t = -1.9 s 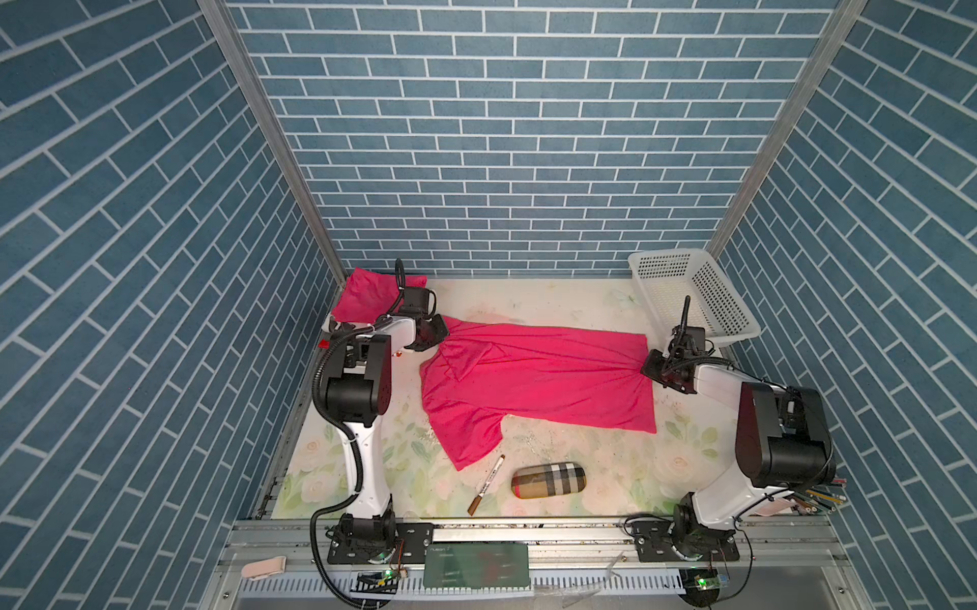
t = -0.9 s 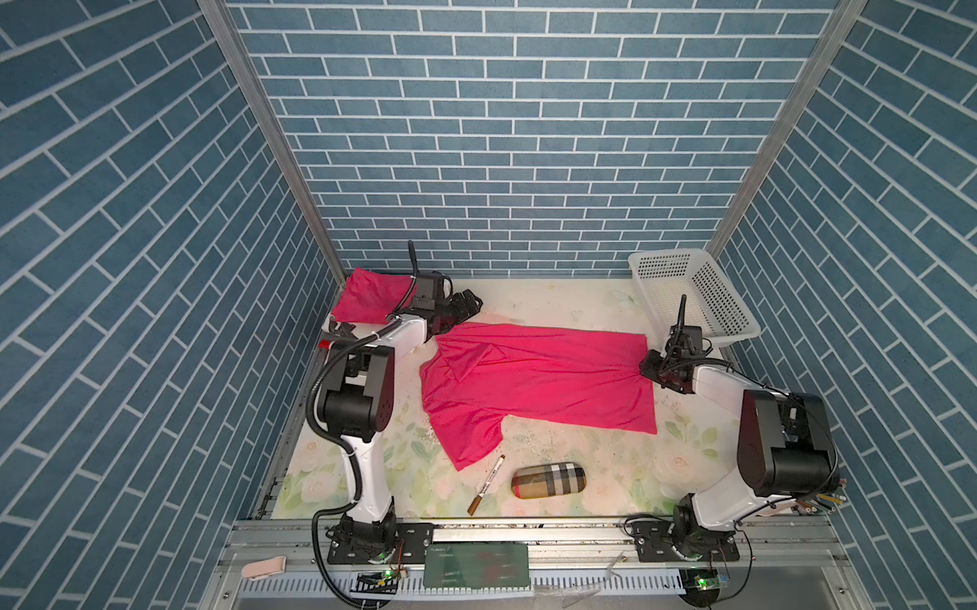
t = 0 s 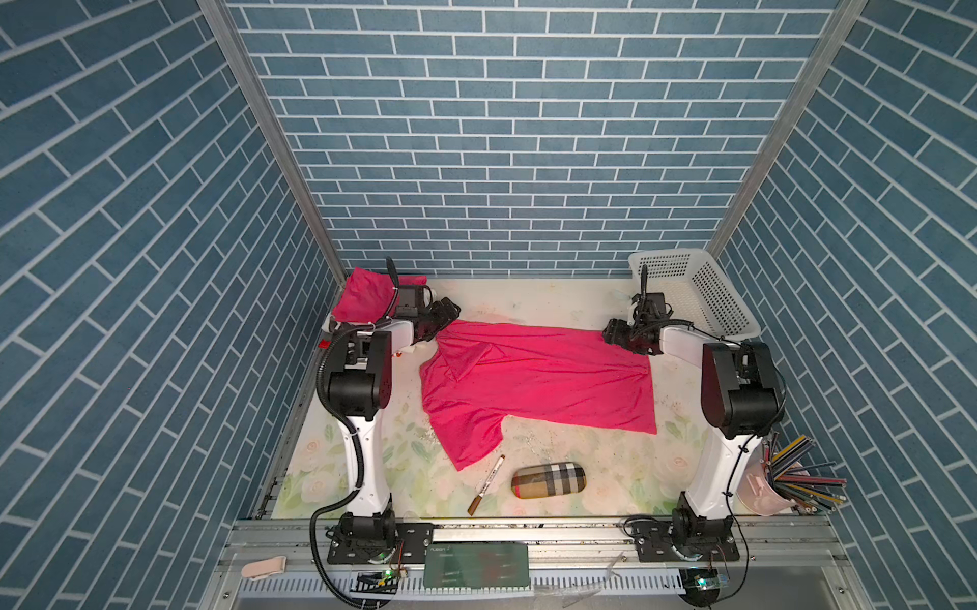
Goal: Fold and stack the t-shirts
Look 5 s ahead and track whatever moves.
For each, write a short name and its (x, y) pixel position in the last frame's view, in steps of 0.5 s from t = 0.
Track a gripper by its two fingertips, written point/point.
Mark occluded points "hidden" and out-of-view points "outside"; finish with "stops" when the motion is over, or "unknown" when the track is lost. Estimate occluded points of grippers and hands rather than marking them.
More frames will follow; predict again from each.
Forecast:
robot's left gripper: (440, 323)/(458, 308) (449, 303)/(473, 291) (447, 355)/(478, 348) (458, 385)/(490, 384) (454, 394)/(487, 394) (450, 384)/(485, 383) (428, 414)/(457, 401) (433, 434)/(450, 425) (440, 422)/(441, 422) (442, 416)/(442, 416) (447, 395)/(447, 395)
robot's right gripper: (604, 333)/(625, 341) (609, 340)/(635, 349) (626, 381)/(657, 395) (624, 417)/(651, 437) (629, 419)/(647, 440) (646, 425)/(647, 428) (648, 406)/(648, 406) stops

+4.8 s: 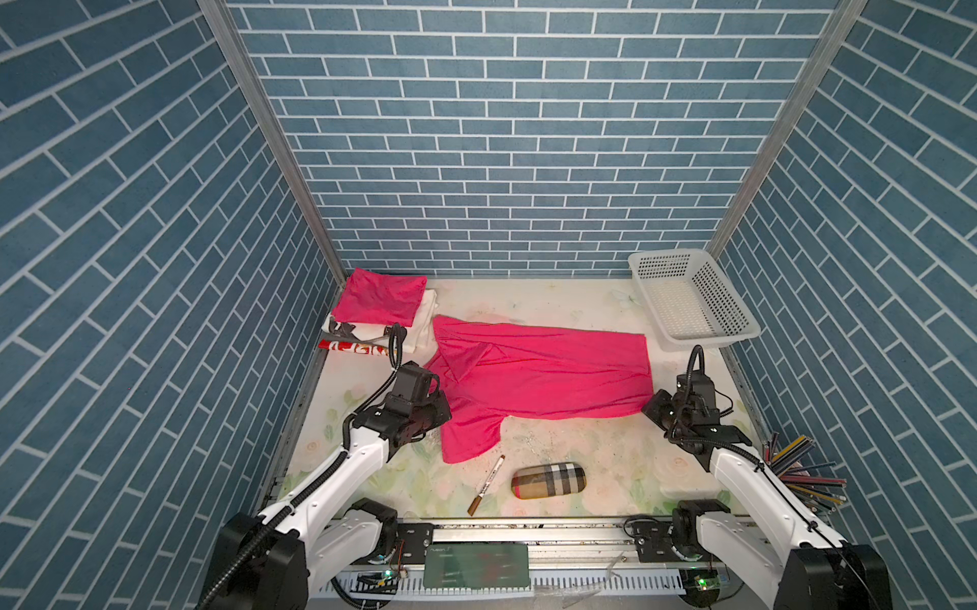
robot's left gripper: (445, 408)/(445, 408) (449, 386)/(449, 385) (447, 371)/(447, 370) (443, 356)/(444, 356) (444, 348)/(444, 348) (435, 366)/(435, 366) (430, 384)/(430, 384) (439, 360)/(439, 360) (445, 348)/(445, 348) stops
robot's right gripper: (650, 403)/(650, 403) (652, 388)/(652, 388) (654, 380)/(654, 380) (655, 377)/(655, 377) (652, 371)/(652, 372) (655, 387)/(656, 387) (650, 413)/(651, 415) (648, 392)/(650, 395) (653, 382)/(654, 382) (650, 379)/(656, 384) (648, 389)/(648, 390)

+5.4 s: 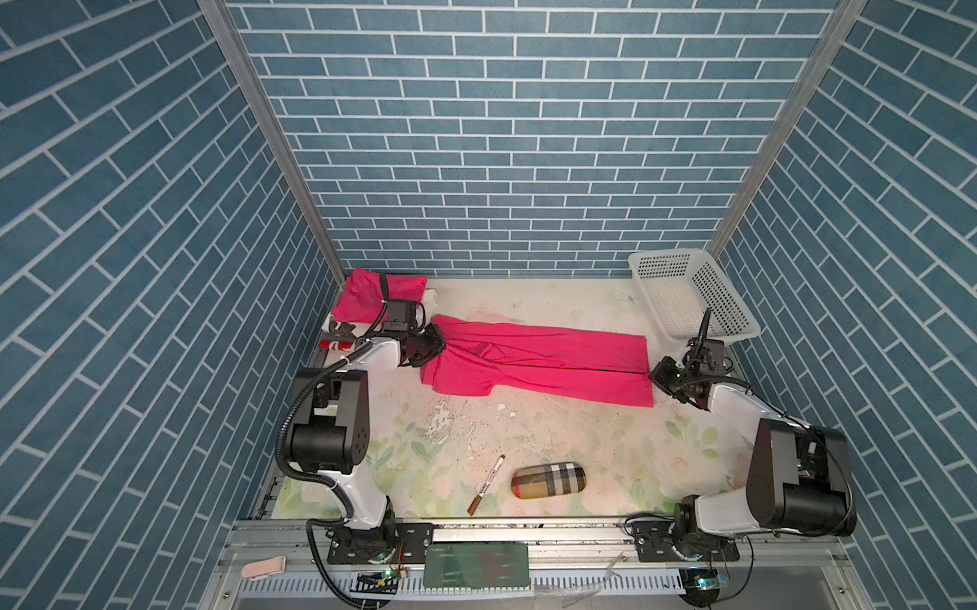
robot's left gripper: (445, 344)/(445, 344) (446, 348)/(446, 347) (433, 354)/(455, 338) (431, 384)/(454, 368) (427, 378)/(442, 364) (428, 376)/(429, 375) (417, 392)/(418, 392) (415, 403)/(415, 402) (400, 397)/(421, 377) (441, 408)/(465, 393) (447, 422)/(458, 414)
robot's right gripper: (652, 374)/(652, 374) (652, 377)/(652, 377) (652, 368)/(660, 376) (644, 396)/(659, 411) (648, 398)/(650, 401) (653, 396)/(653, 396) (663, 397)/(663, 397) (657, 404)/(660, 408) (645, 383)/(660, 396) (611, 388)/(637, 401) (597, 389)/(624, 399)

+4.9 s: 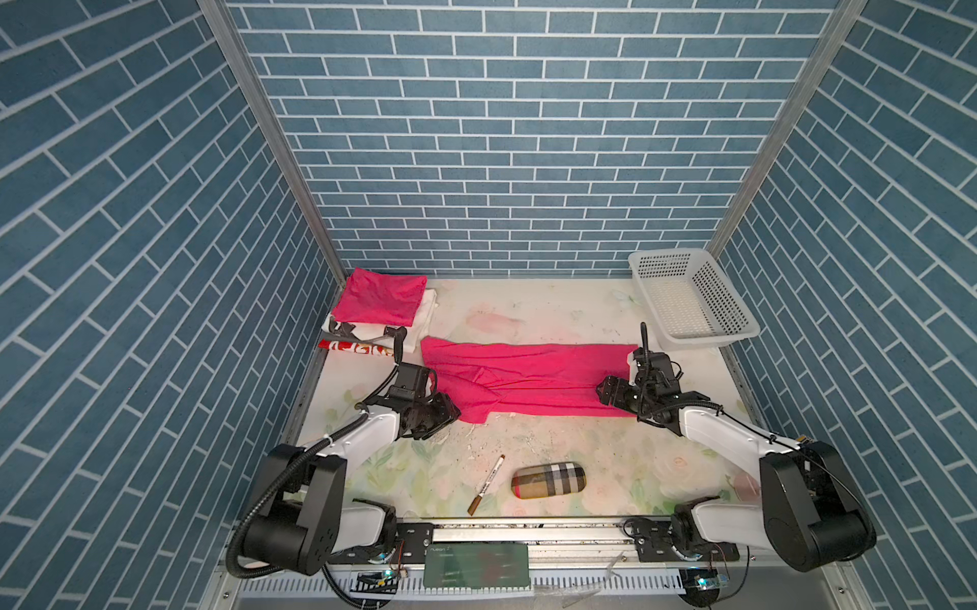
robot's left gripper: (445, 424)/(461, 413) (452, 412)/(452, 412) (459, 375)/(459, 375) (465, 355)/(472, 351) (424, 327)/(447, 312) (434, 390)/(448, 368) (428, 397)/(440, 375) (427, 397)/(438, 375) (426, 398)/(437, 376) (406, 399)/(420, 376) (417, 388)/(442, 373)
robot's right gripper: (597, 389)/(624, 399) (597, 386)/(624, 396) (594, 381)/(620, 391) (584, 384)/(611, 392) (527, 377)/(548, 366) (474, 392)/(487, 377) (469, 385)/(471, 382) (474, 352)/(474, 352) (486, 352)/(492, 349) (514, 352)/(538, 341) (629, 385)/(654, 394)

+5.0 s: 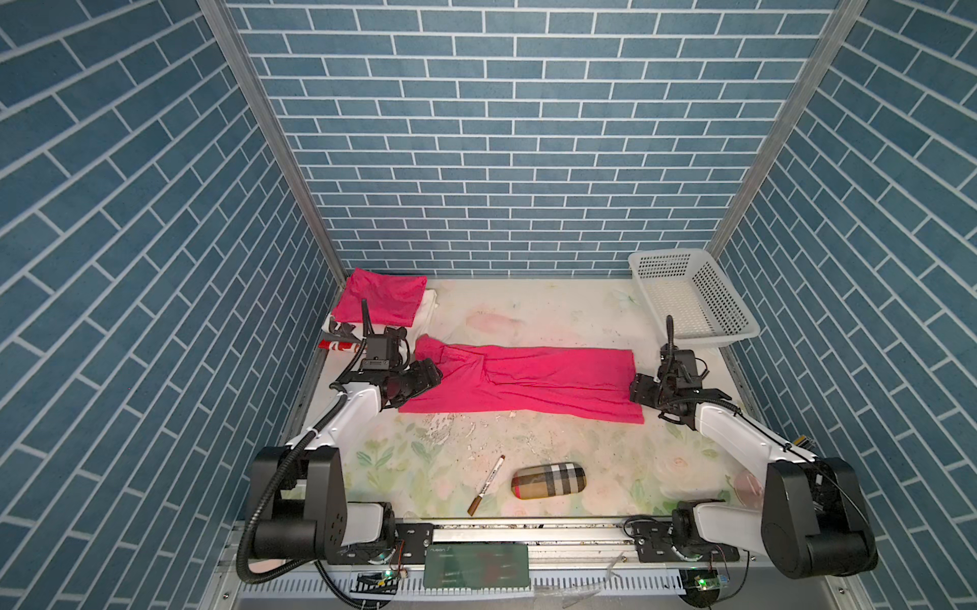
robot's left gripper: (417, 388)/(442, 373) (423, 400)/(447, 383) (402, 397)/(429, 381) (403, 407)/(422, 394) (410, 398)/(413, 396) (406, 401)/(406, 401) (398, 402)/(398, 402) stops
robot's right gripper: (629, 385)/(654, 394) (631, 392)/(639, 396) (629, 389)/(641, 396) (626, 395)/(640, 403) (625, 395)/(639, 403) (626, 392)/(641, 401) (626, 390)/(644, 401) (633, 393)/(634, 394) (638, 382)/(638, 382) (634, 383)/(648, 392) (637, 414)/(637, 414)

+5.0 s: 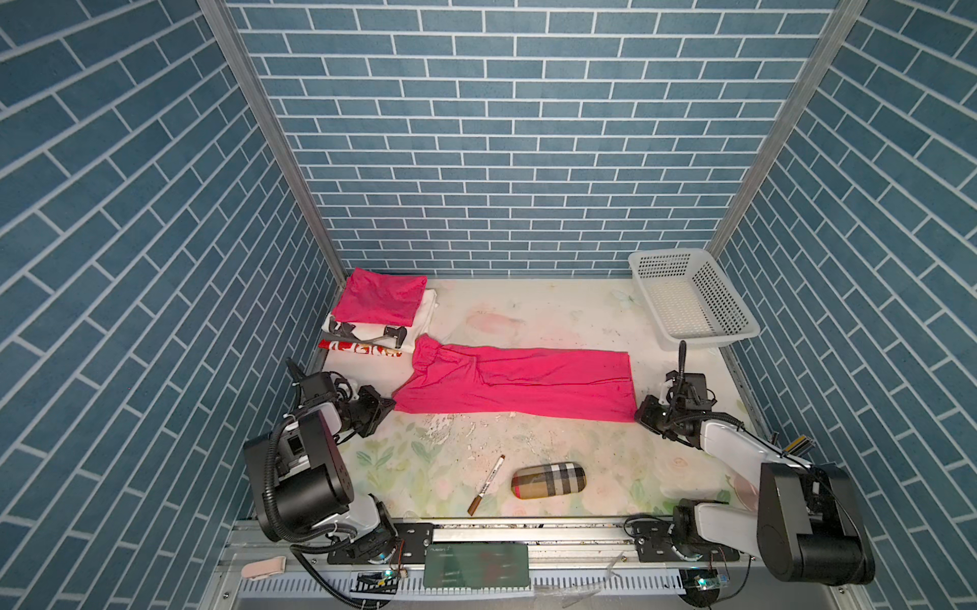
pink t-shirt: (519, 381) (521, 383) (514, 387) (515, 388) (523, 388) (545, 384) (553, 378) (557, 374) (557, 374) (565, 373) (583, 371)
robot's left gripper: (394, 401)/(394, 401) (389, 407)/(389, 406) (377, 409)/(387, 386) (436, 377)/(455, 360) (463, 377)/(481, 359) (488, 354)/(506, 339) (479, 327)/(505, 320) (415, 339)/(444, 328) (435, 379)/(461, 367) (443, 381)/(469, 370) (476, 383)/(503, 376)
robot's right gripper: (637, 414)/(637, 414) (651, 411)/(651, 411) (646, 404)/(658, 415) (618, 386)/(639, 399) (637, 397)/(638, 397) (660, 408)/(664, 411) (624, 352)/(653, 362) (530, 326)/(554, 317) (496, 332)/(517, 322) (517, 320)/(517, 320) (577, 301)/(591, 303)

